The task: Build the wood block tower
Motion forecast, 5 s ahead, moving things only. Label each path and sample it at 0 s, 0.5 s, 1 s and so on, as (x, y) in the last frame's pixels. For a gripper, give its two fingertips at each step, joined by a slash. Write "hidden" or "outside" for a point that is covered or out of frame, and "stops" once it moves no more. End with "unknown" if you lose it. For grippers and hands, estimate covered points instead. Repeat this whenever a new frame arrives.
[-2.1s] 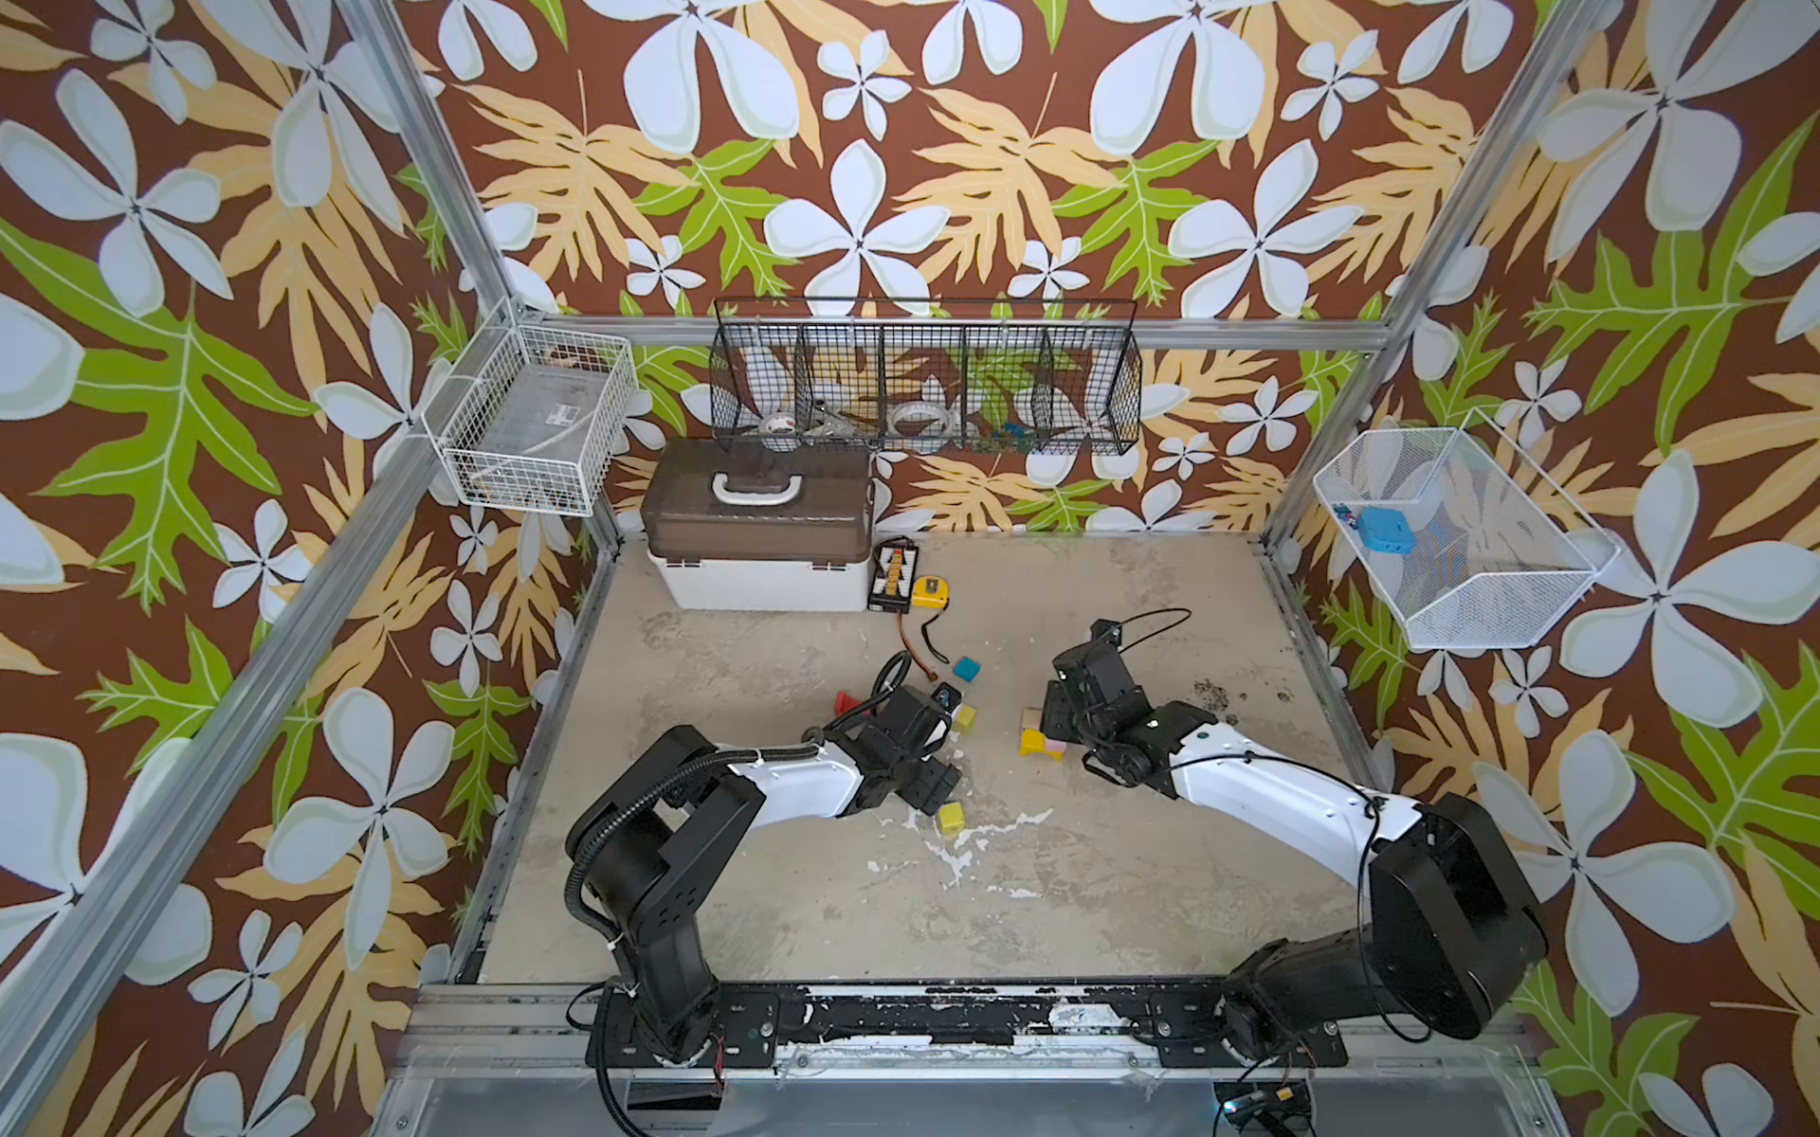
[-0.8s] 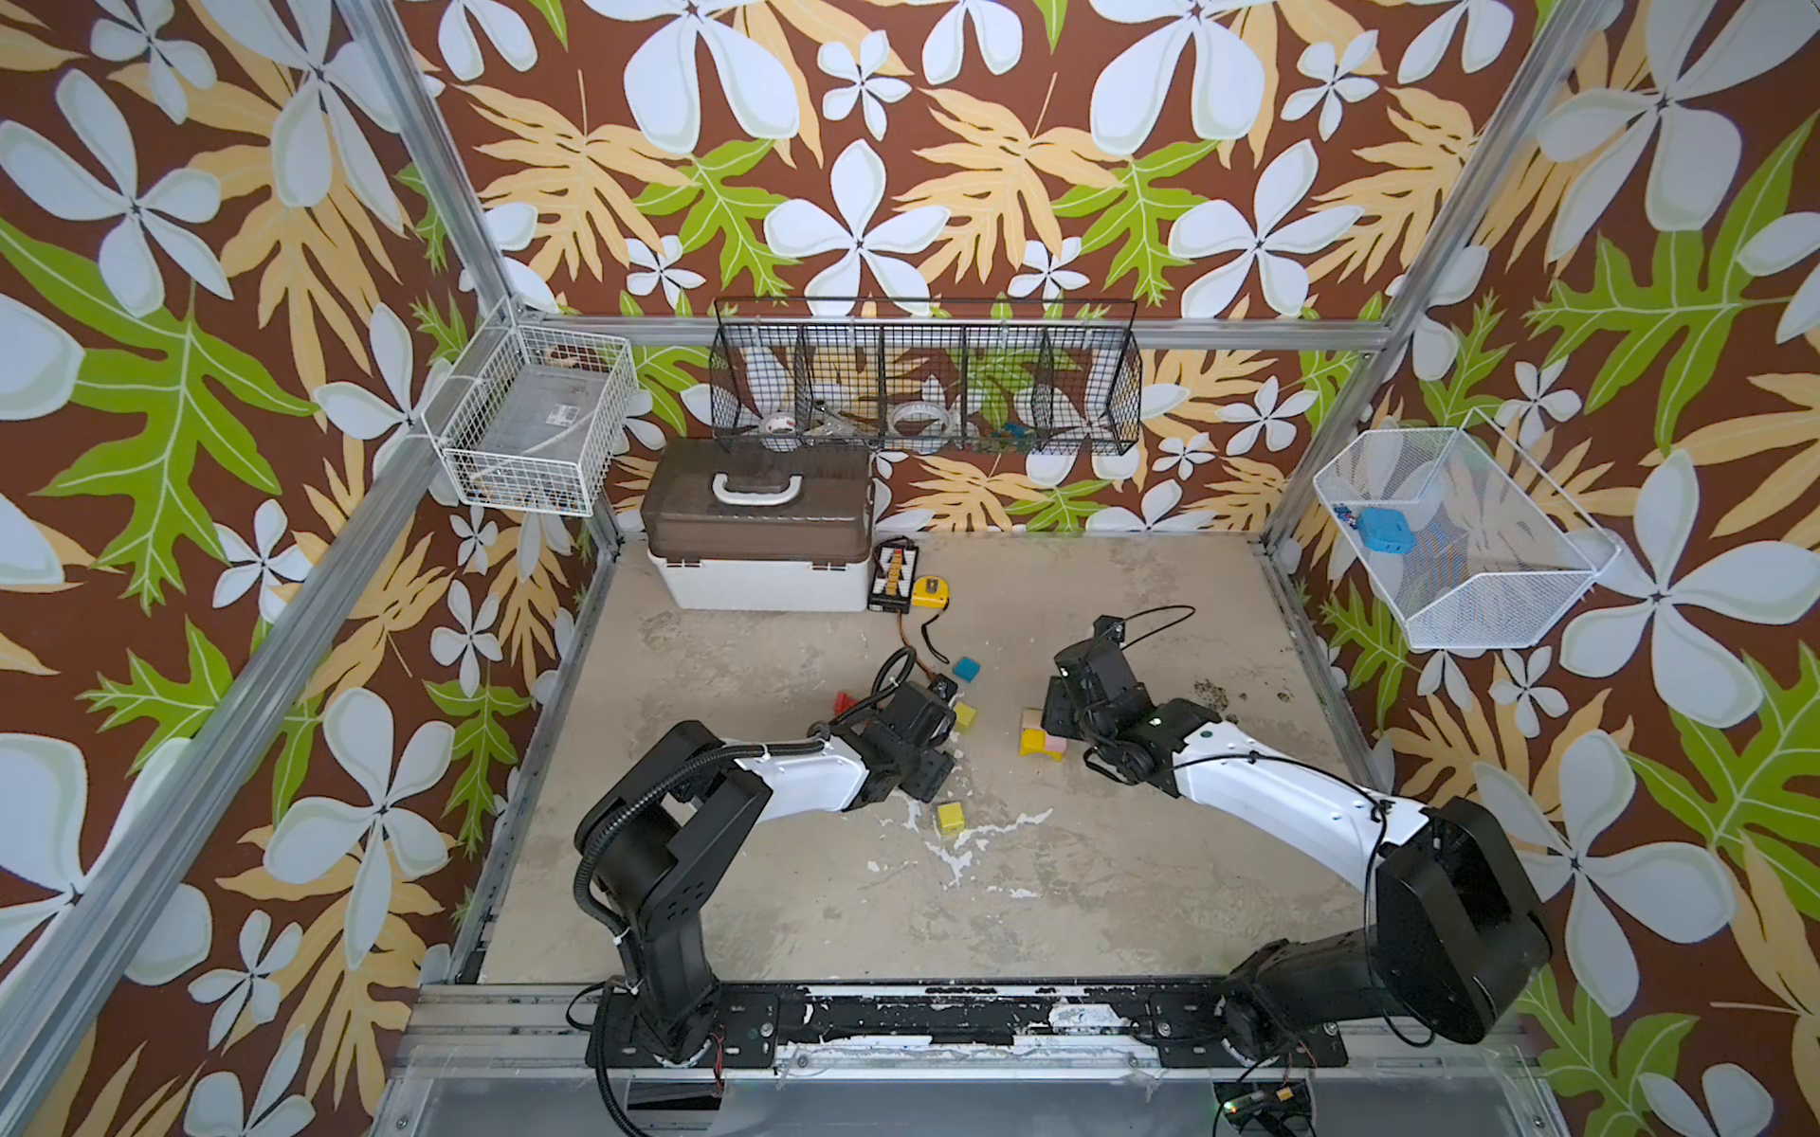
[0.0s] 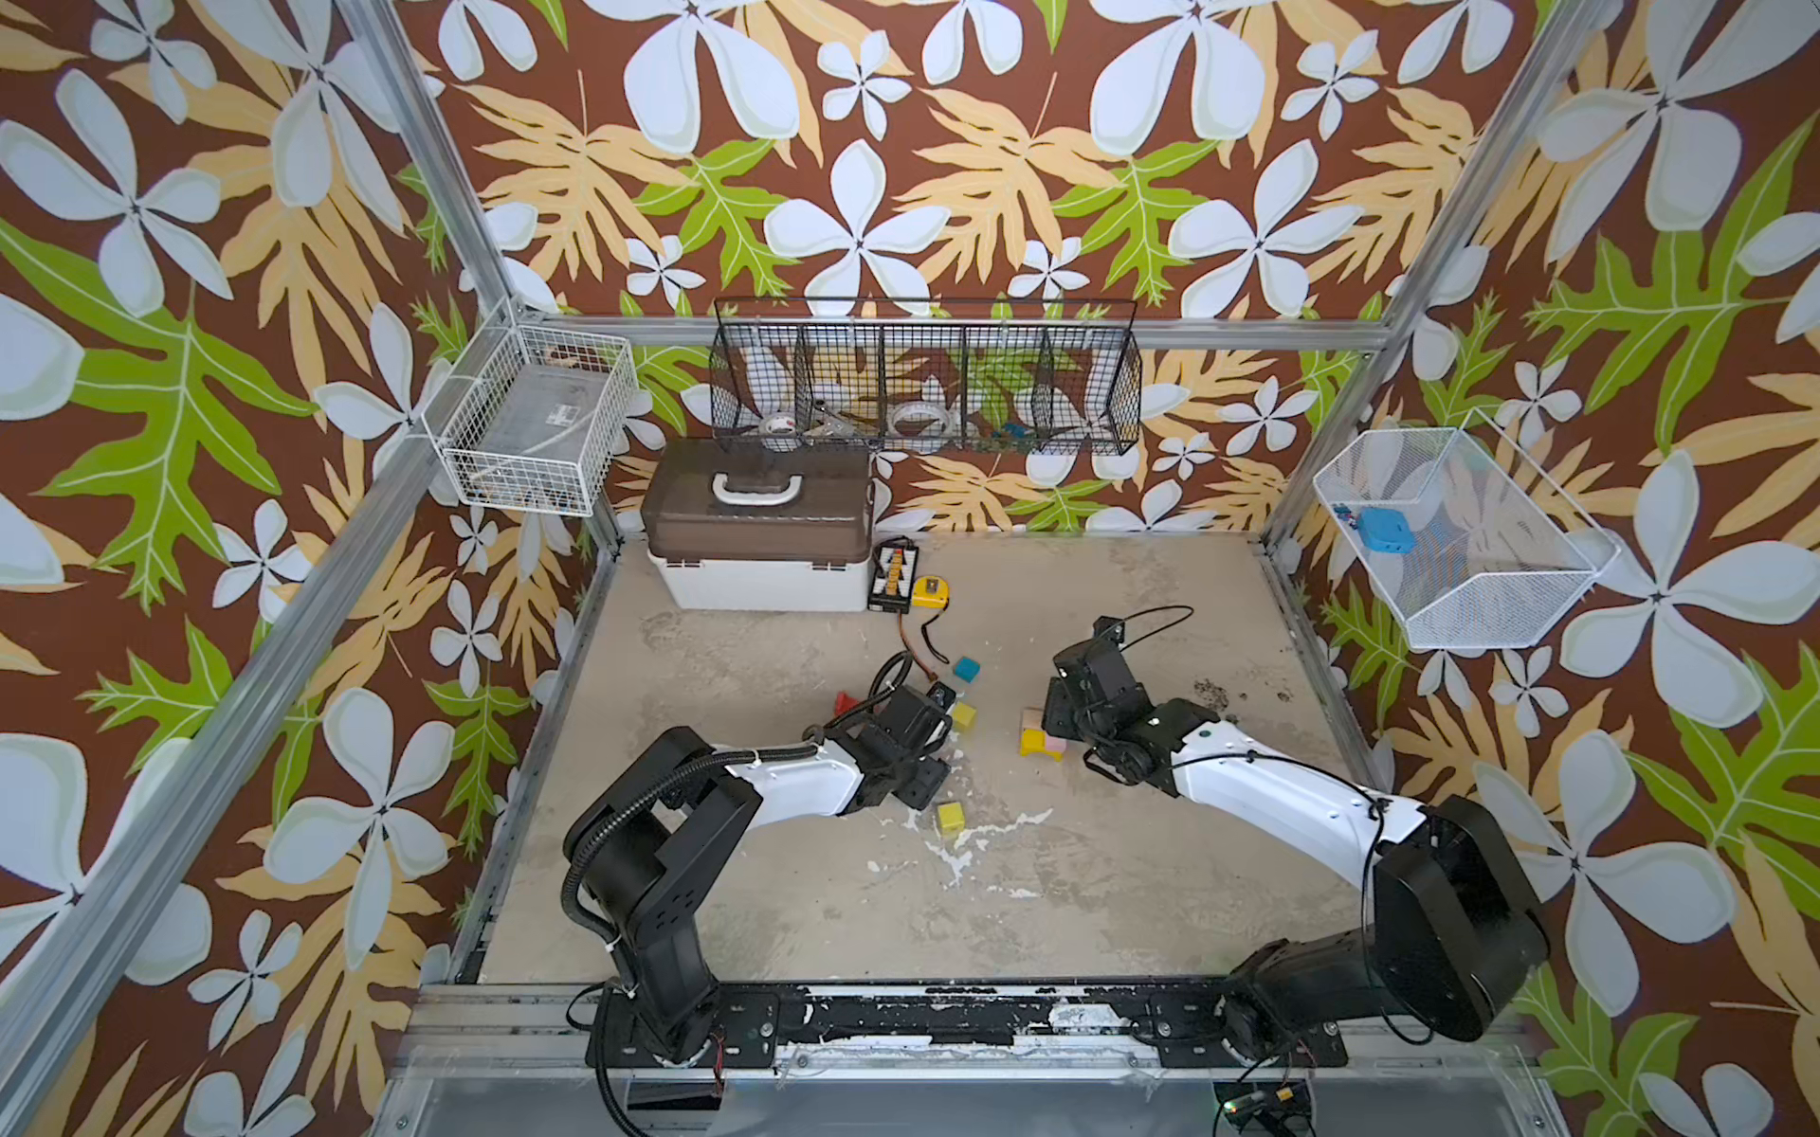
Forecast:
robot's left gripper: (897, 748)/(935, 777) (896, 732)/(935, 758) (880, 742)/(921, 768) (898, 731)/(939, 757) (877, 738)/(918, 763) (873, 744)/(917, 767) (881, 750)/(924, 768) (900, 747)/(923, 756) (888, 753)/(909, 755) (865, 706)/(888, 706) (903, 705)/(925, 702)

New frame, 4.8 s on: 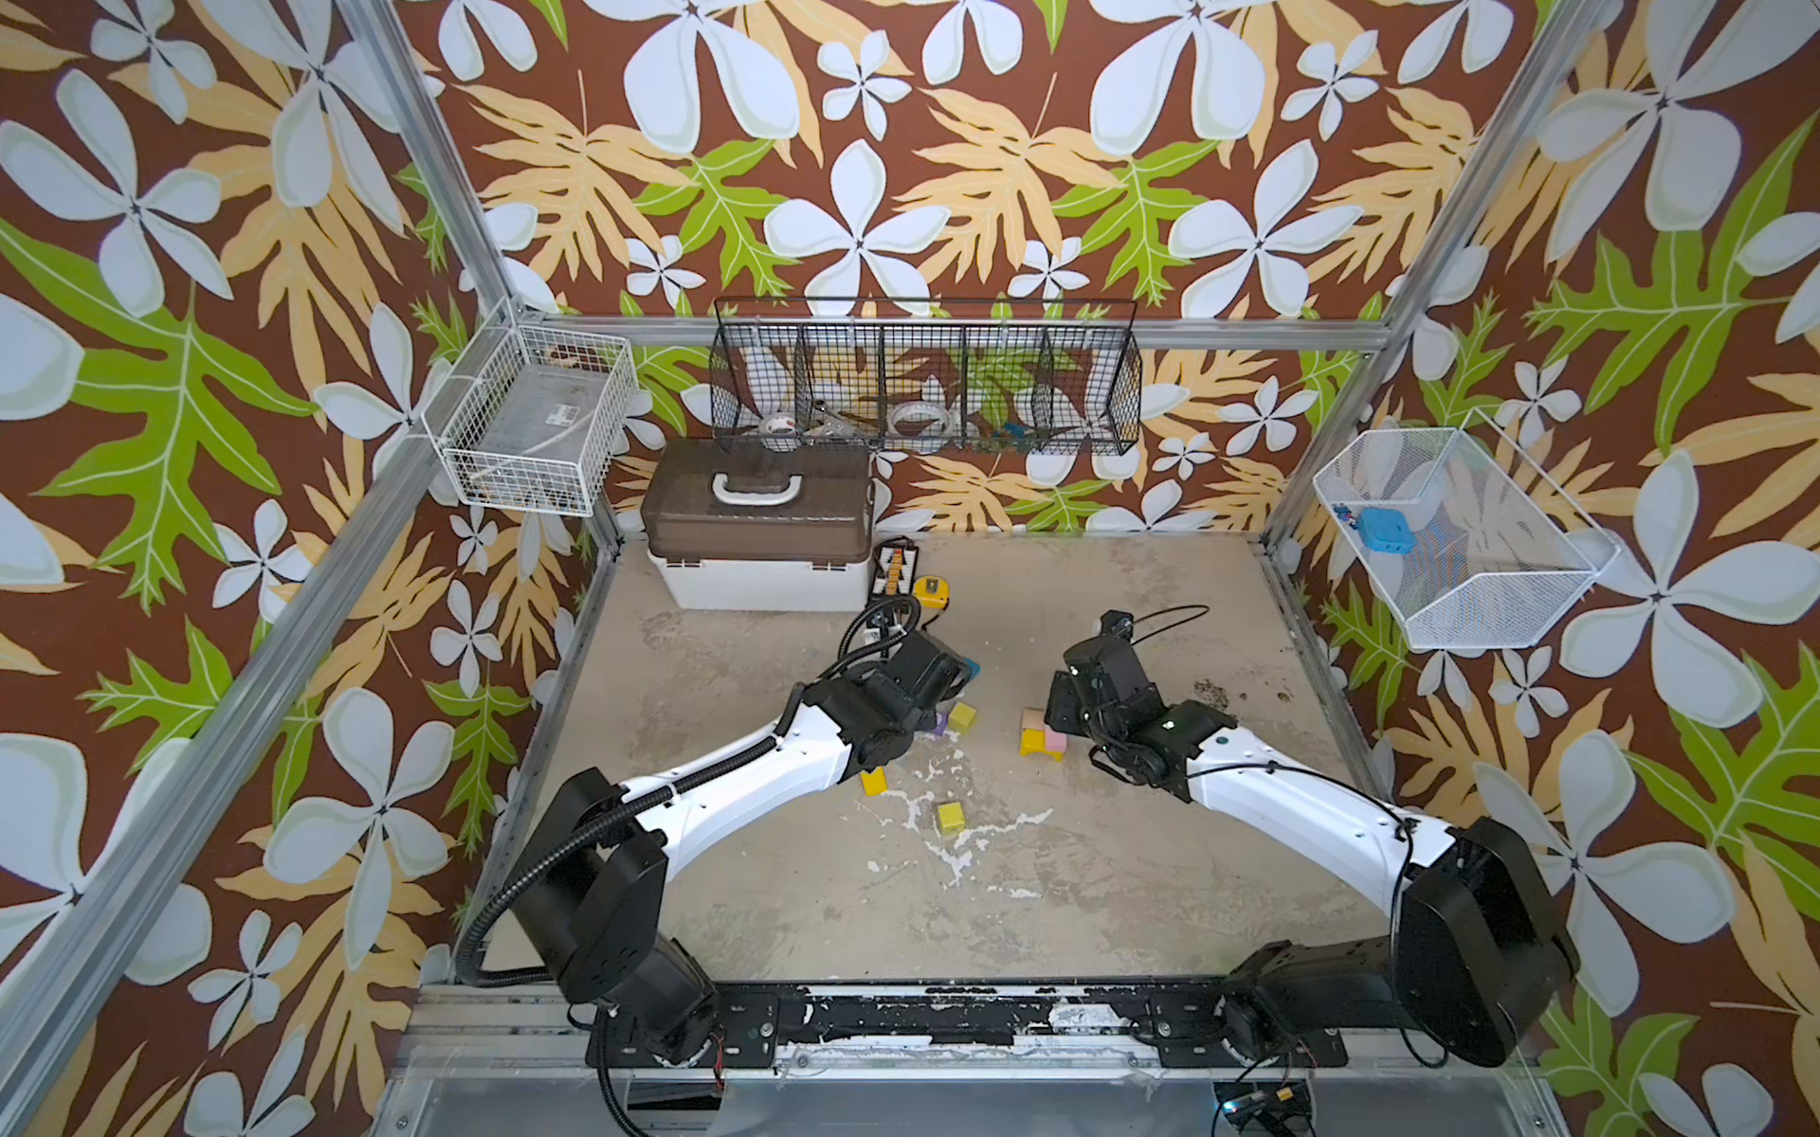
robot's left gripper: (884, 690)/(906, 688) (969, 714)/(991, 714) (1018, 723)/(1040, 726) stops
robot's right gripper: (1052, 687)/(1096, 695) (1083, 694)/(1125, 707) (1119, 691)/(1158, 711) stops

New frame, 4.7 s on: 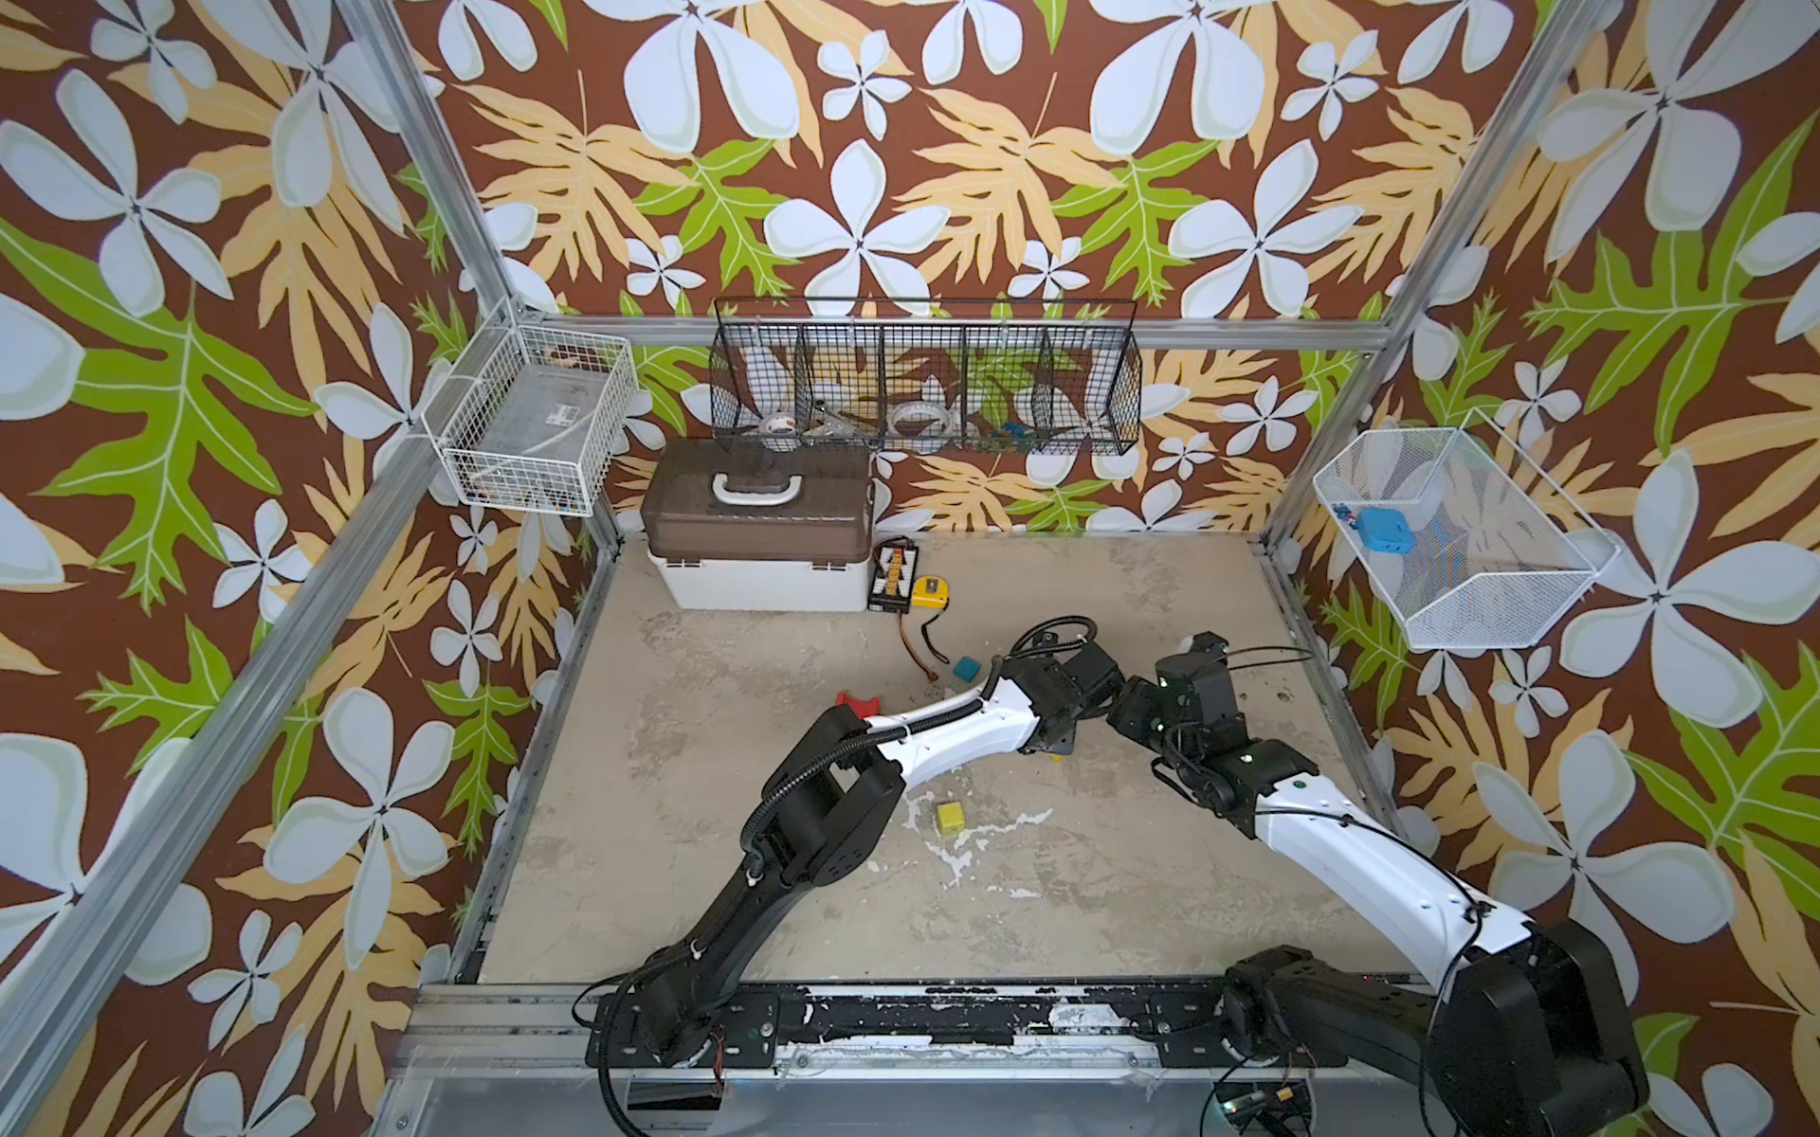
robot's left gripper: (1013, 723)/(1047, 730) (1013, 710)/(1048, 716) (963, 711)/(997, 714) (971, 717)/(1004, 720) (978, 714)/(1010, 717) (985, 711)/(1017, 714) (989, 711)/(1020, 714) (988, 709)/(1019, 711) (988, 708)/(1019, 711) (985, 699)/(1017, 701) (960, 723)/(991, 725)
robot's right gripper: (1116, 690)/(1154, 711) (1117, 695)/(1153, 713) (1121, 721)/(1149, 738) (1099, 732)/(1127, 748) (1087, 731)/(1115, 747) (1076, 729)/(1103, 743) (1072, 731)/(1099, 746) (1069, 731)/(1097, 745) (1067, 725)/(1095, 739) (1076, 718)/(1106, 732) (1080, 681)/(1110, 692)

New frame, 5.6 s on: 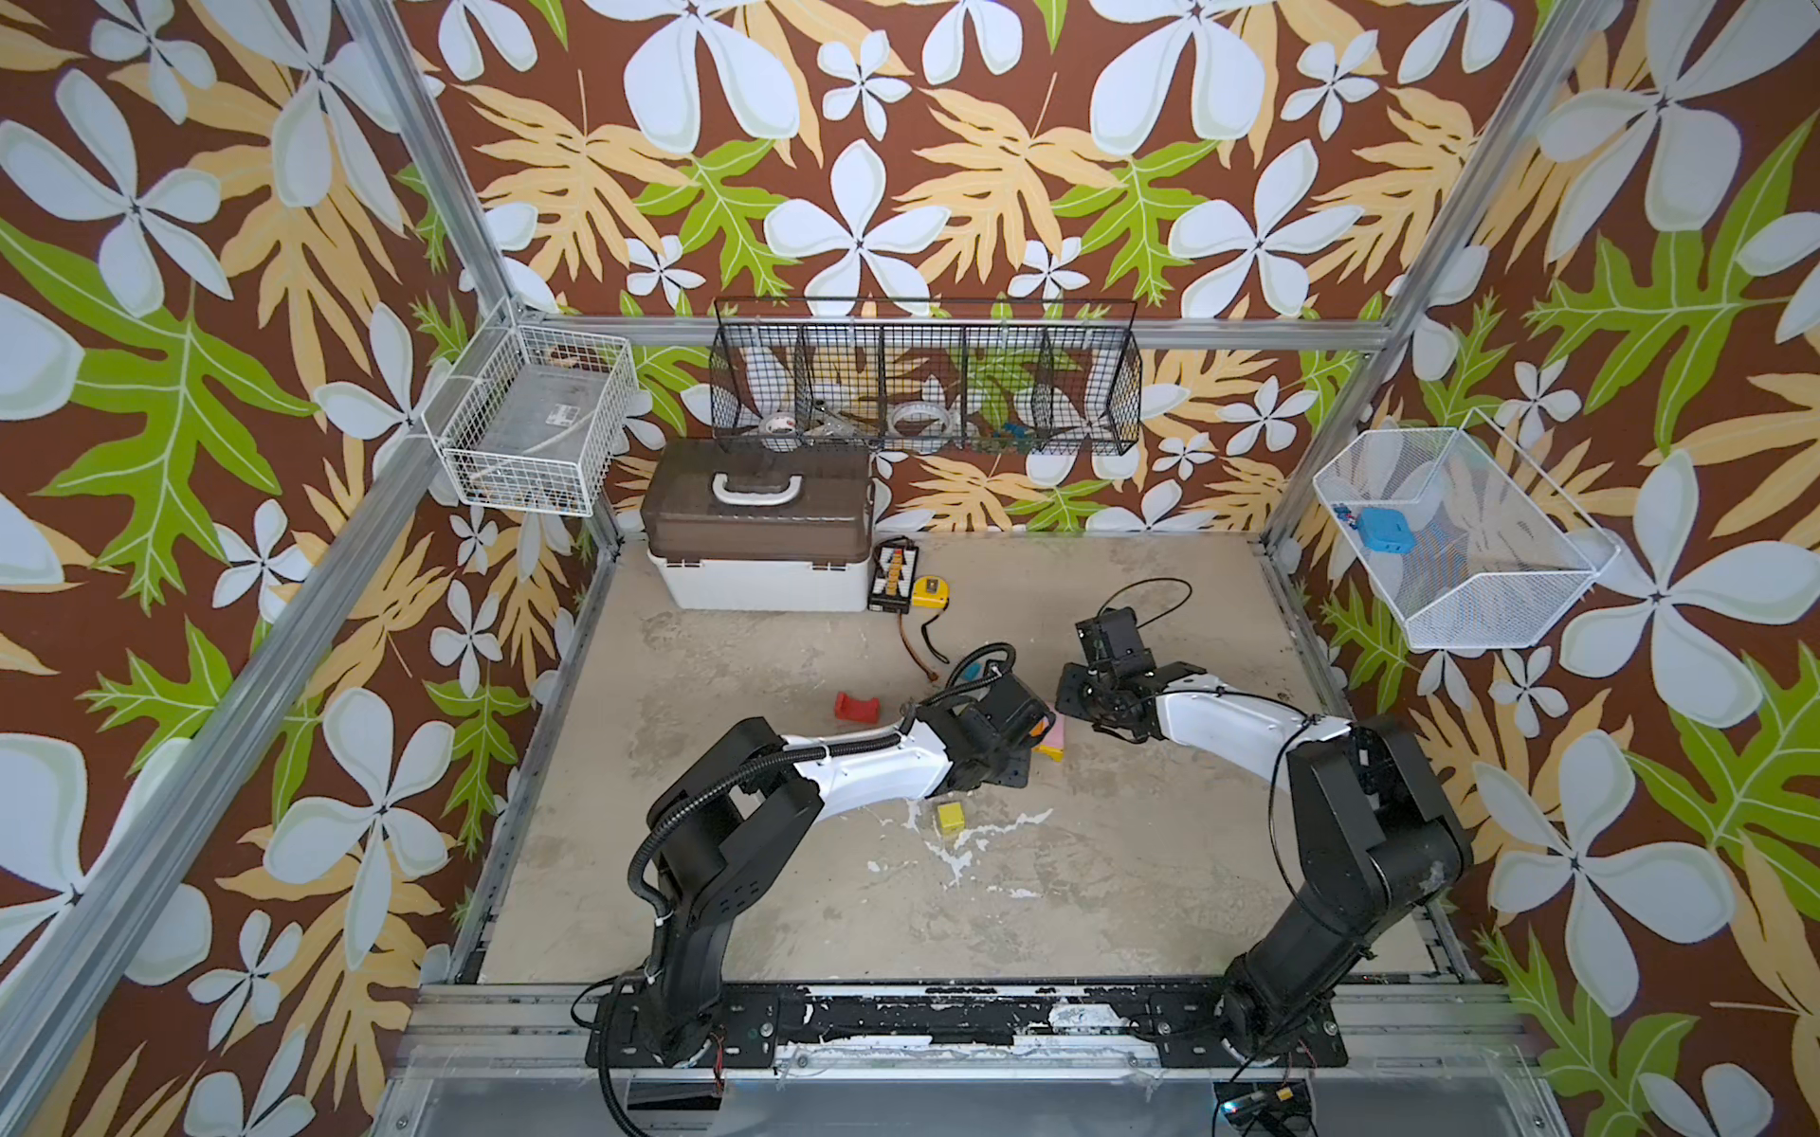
robot's left gripper: (990, 753)/(1020, 758) (999, 749)/(1028, 754) (1000, 747)/(1029, 752) (999, 730)/(1030, 734) (982, 718)/(1011, 720) (988, 718)/(1016, 720) (991, 719)/(1020, 722) (992, 720)/(1021, 722) (990, 718)/(1019, 720) (934, 640)/(974, 639) (779, 721)/(847, 705)
robot's right gripper: (1062, 692)/(1086, 698) (1057, 697)/(1080, 703) (1058, 699)/(1081, 704) (1062, 695)/(1085, 701) (1068, 696)/(1091, 702) (1068, 697)/(1092, 703) (1068, 698)/(1091, 705) (1067, 699)/(1091, 705) (1089, 700)/(1113, 708) (1097, 692)/(1126, 702) (1015, 684)/(1051, 684)

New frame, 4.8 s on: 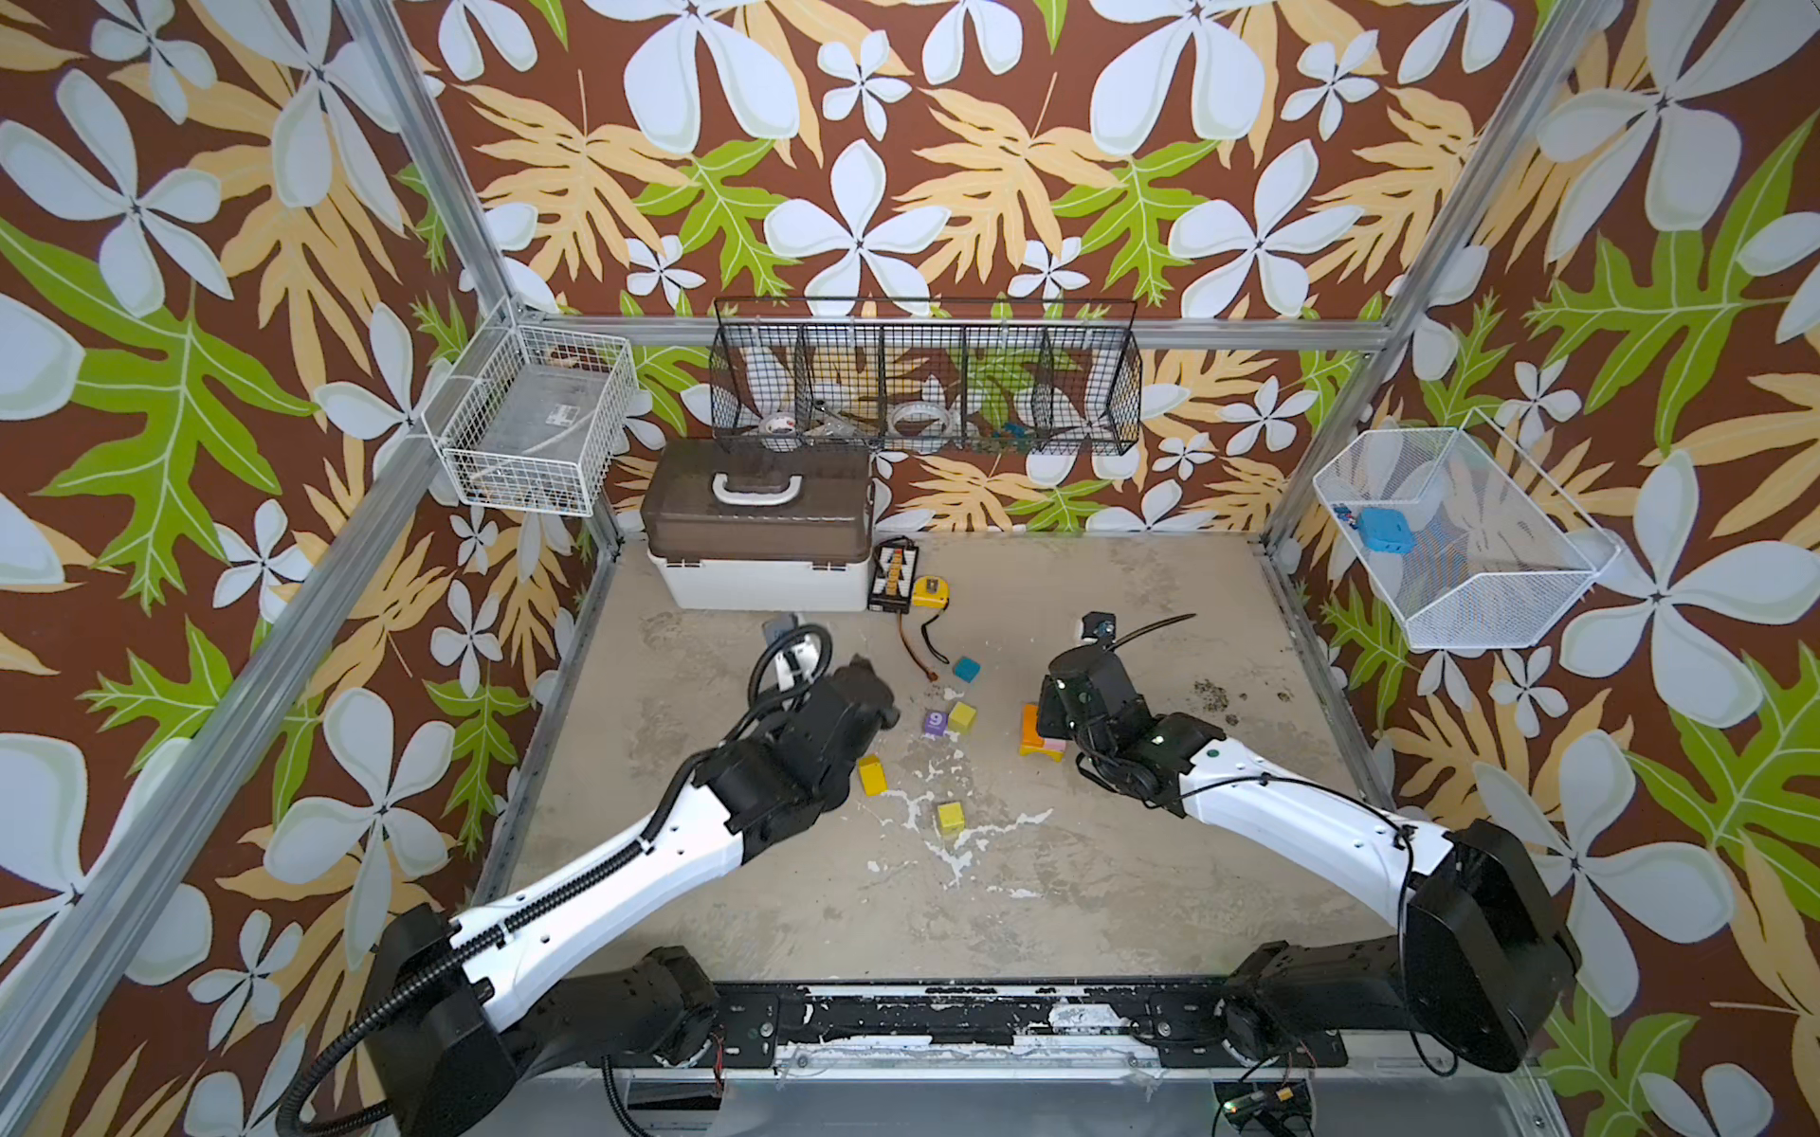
robot's right gripper: (1045, 684)/(1079, 688) (970, 701)/(1010, 695) (934, 684)/(974, 676) (940, 664)/(980, 656) (936, 669)/(971, 660) (943, 680)/(974, 670) (952, 678)/(973, 672) (979, 660)/(998, 657) (1076, 704)/(1097, 706) (1056, 714)/(1076, 717) (1043, 720)/(1062, 722)

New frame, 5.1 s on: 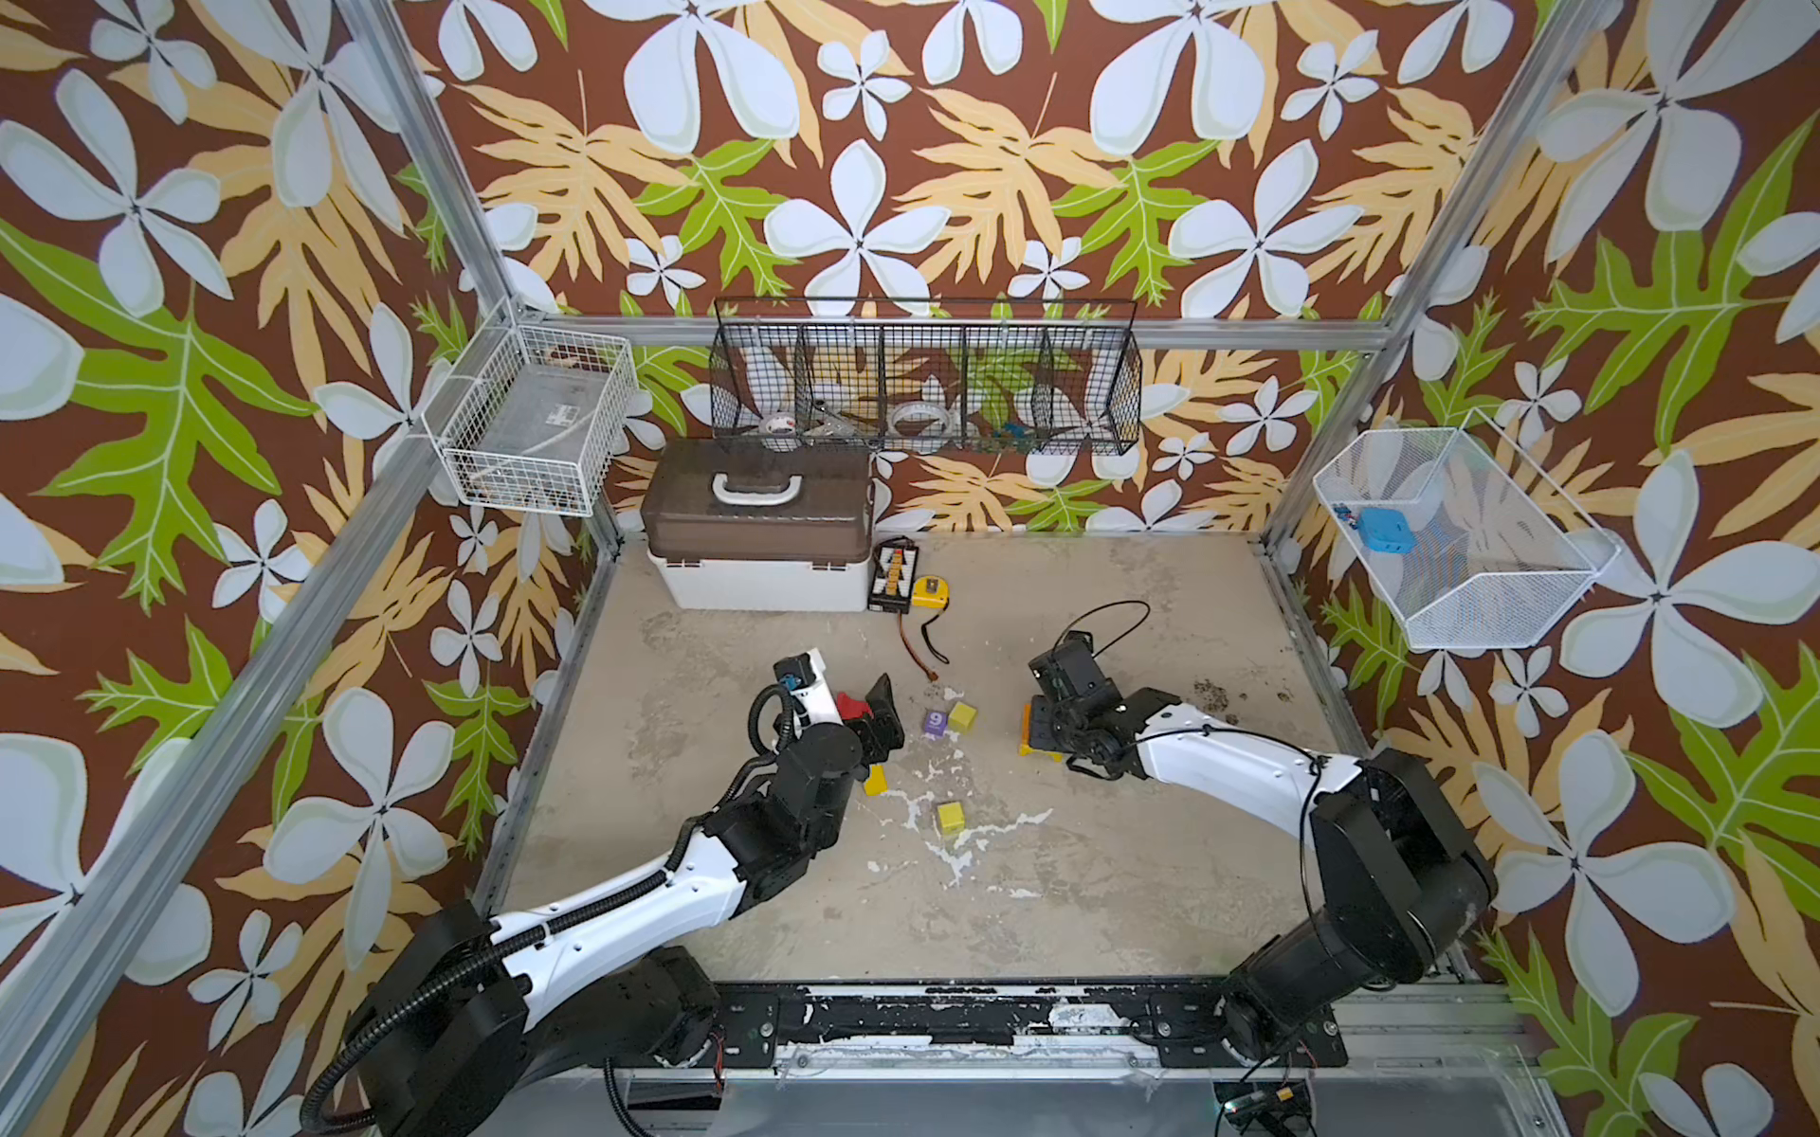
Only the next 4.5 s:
robot's right gripper: (1043, 719)/(1062, 722) (1042, 719)/(1061, 721) (1045, 717)/(1064, 719) (1045, 719)/(1064, 720) (1041, 719)/(1066, 721) (1039, 720)/(1069, 721) (1044, 719)/(1070, 721) (1041, 721)/(1067, 722) (1042, 720)/(1069, 722) (1053, 690)/(1093, 693)

